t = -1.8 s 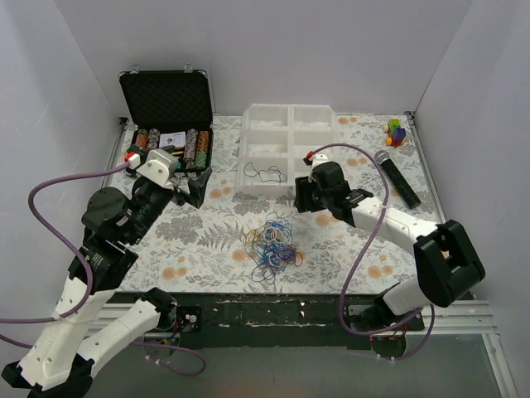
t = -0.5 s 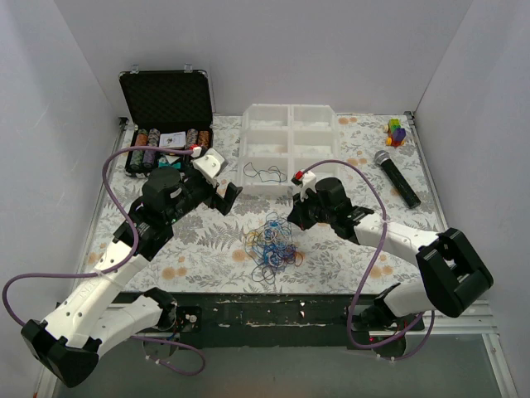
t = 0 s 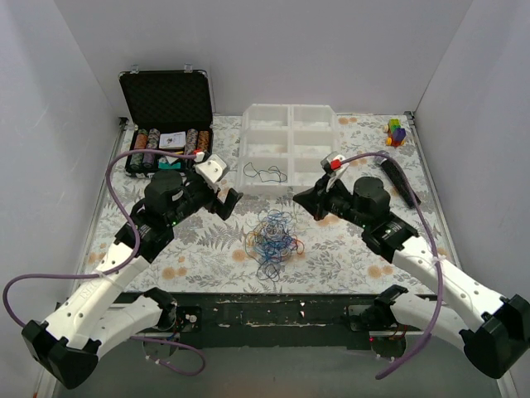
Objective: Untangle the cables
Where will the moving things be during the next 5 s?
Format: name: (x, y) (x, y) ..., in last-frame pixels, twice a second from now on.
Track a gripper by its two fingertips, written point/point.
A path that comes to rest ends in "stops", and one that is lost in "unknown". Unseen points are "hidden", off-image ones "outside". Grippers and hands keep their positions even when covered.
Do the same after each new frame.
short white cable: (281, 221) (279, 211) (275, 202) (260, 193) (254, 176) (249, 165) (243, 163) (240, 164) (238, 164) (235, 160) (274, 138)
robot's left gripper: (218, 169)/(243, 193) (239, 173)/(256, 206) (256, 184)/(265, 218) (265, 186)/(272, 218) (270, 188)/(271, 190) (254, 147)/(255, 150) (252, 155)/(253, 157) (259, 171)/(260, 173) (262, 178)/(262, 180) (258, 160)/(263, 180) (238, 137)/(259, 172)
robot's right gripper: (294, 196)/(294, 196) (292, 182)/(292, 182) (280, 170)/(280, 170) (257, 169)/(257, 169) (261, 179)/(267, 165) (271, 202)/(288, 186) (271, 196)/(286, 169) (253, 195)/(262, 163) (242, 204)/(242, 172) (238, 183)/(238, 183) (283, 130)/(283, 130)

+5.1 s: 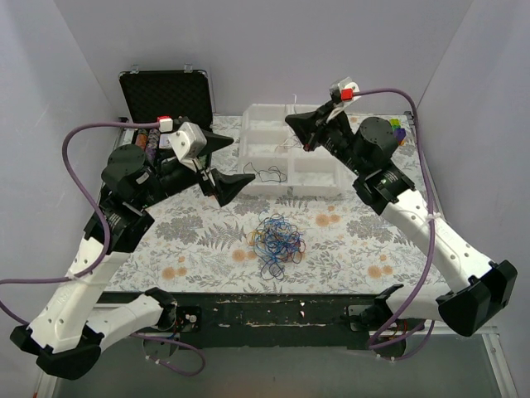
short white cable: (289, 130) (297, 130) (301, 128) (311, 133) (313, 139) (311, 159) hidden hidden (313, 172) stops
robot's left gripper: (233, 140)/(255, 174) (228, 146)/(251, 179) (228, 151)/(251, 184) (226, 150)/(249, 183) (226, 152)/(250, 184) (225, 153)/(248, 185) (223, 152)/(247, 185) (223, 152)/(247, 185) (226, 155)/(250, 186) (223, 158)/(247, 189) (222, 157)/(246, 188)
robot's right gripper: (287, 117)/(287, 117) (297, 116)/(297, 116) (301, 115)/(301, 115) (309, 119)/(309, 119) (311, 126)/(311, 126) (309, 150)/(309, 150) (314, 158)/(314, 158) (311, 164)/(322, 162) (313, 160)/(332, 157) (316, 177)/(334, 175) (314, 193)/(330, 192)

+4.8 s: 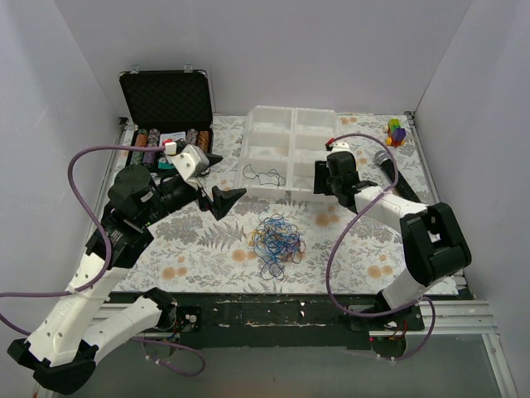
white compartment tray: (289, 154) (291, 161) stops
short white cable: (312, 176) hidden hidden hidden (307, 193) (307, 193) hidden hidden hidden (307, 193) (307, 193)
long white cable: (272, 235) (272, 235) (272, 235) (272, 235) (272, 235) (272, 235) (267, 226) (259, 205) (252, 181) (244, 161) (240, 162)
blue cable: (275, 236) (275, 236) (275, 236) (275, 236) (275, 236) (275, 236) (274, 234) (269, 224) (265, 213) (261, 206) (260, 207)
robot's left gripper: (222, 157)/(247, 188) (220, 158)/(245, 189) (214, 162)/(239, 195) (207, 161)/(233, 194) (207, 164)/(234, 197) (207, 164)/(234, 197) (208, 164)/(234, 196) (207, 168)/(233, 200) (219, 185)/(241, 215) (234, 185)/(254, 212) (255, 200)/(257, 204)
robot's right gripper: (316, 184)/(331, 184) (308, 199)/(325, 197) (266, 195)/(284, 188) (261, 213)/(276, 209) (260, 219)/(273, 216) (264, 214)/(264, 214) (253, 203)/(253, 203) (245, 165)/(245, 165) (236, 125)/(236, 125) (224, 106)/(224, 106) (216, 109)/(216, 109)

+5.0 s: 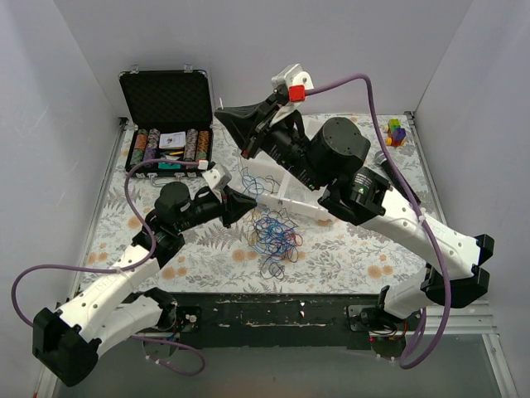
long white cable: (240, 162) (252, 151) (266, 116) (288, 81) (338, 73) (384, 79) (437, 57) (416, 55) (327, 80) (331, 90) (324, 90)
blue cable: (260, 207) (253, 216) (247, 224) (245, 231) (243, 236) (239, 237) (234, 236) (230, 232) (229, 226) stops
robot's left gripper: (255, 200)/(257, 202) (244, 205)/(246, 207) (232, 219)/(233, 221) (218, 225)/(220, 226) (208, 228)/(210, 229) (202, 229)/(204, 230) (190, 230)/(191, 231) (203, 205)/(205, 206) stops
robot's right gripper: (217, 110)/(217, 110) (248, 91)/(248, 91) (272, 43)/(272, 43) (324, 2)/(324, 2) outside outside outside outside (357, 12)/(357, 12) (342, 32)/(342, 32) (338, 36)/(338, 36)

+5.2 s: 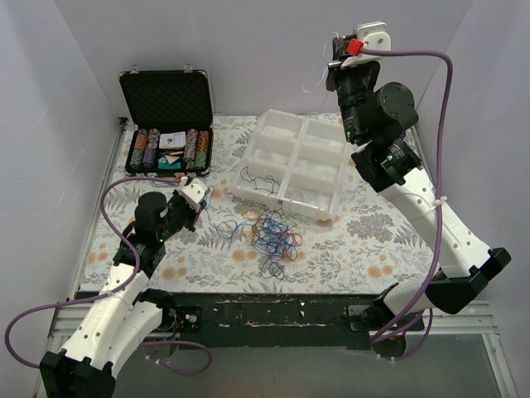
long white cable: (320, 86) (326, 90) (321, 90) (316, 99) (314, 110) (318, 132) (315, 153) (314, 172) (310, 185) (308, 190) (306, 191)
blue cable: (229, 223) (229, 223) (229, 223) (229, 223) (229, 223) (229, 223) (229, 223) (229, 220) (228, 211) (226, 198) (225, 188)
robot's left gripper: (204, 201)/(206, 203) (204, 201)/(206, 203) (204, 201)/(206, 202) (204, 201)/(206, 202) (204, 201)/(206, 202) (204, 201)/(206, 203) (204, 201)/(206, 202) (204, 202)/(206, 203) (205, 188)/(207, 189) (210, 181)/(211, 183) (210, 166)/(212, 167)
robot's right gripper: (336, 38)/(336, 38) (337, 38)/(337, 38) (337, 38)/(337, 38) (322, 64)/(322, 64) (326, 59)/(326, 59) (319, 102)/(319, 102) (319, 121)/(319, 121) (312, 157)/(312, 157) (304, 179)/(304, 179) (295, 175)/(313, 171) (262, 183)/(277, 163)

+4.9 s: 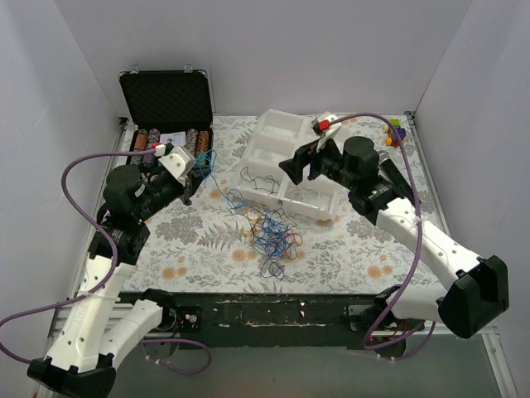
blue cable: (225, 188) (224, 187) (222, 186) (211, 174) (184, 136) (182, 110) (225, 159) (225, 168) (245, 148) (272, 129) (305, 139)
robot's left gripper: (209, 167)/(211, 169) (211, 166)/(213, 168) (209, 167)/(211, 169) (197, 143)/(199, 145) (170, 111)/(173, 114) (176, 96)/(179, 99) (216, 143)/(218, 146) (227, 163)/(228, 165) (228, 159)/(231, 166) (202, 141)/(228, 169) (204, 152)/(228, 177)
robot's right gripper: (279, 164)/(298, 149) (236, 217)/(245, 193) (233, 202)/(235, 198) (254, 228)/(260, 216) (257, 219)/(257, 219) (258, 229)/(271, 210) (257, 190)/(273, 161) (231, 188)/(239, 160) (222, 181)/(222, 181) (285, 133)/(285, 133) (302, 142)/(302, 142)

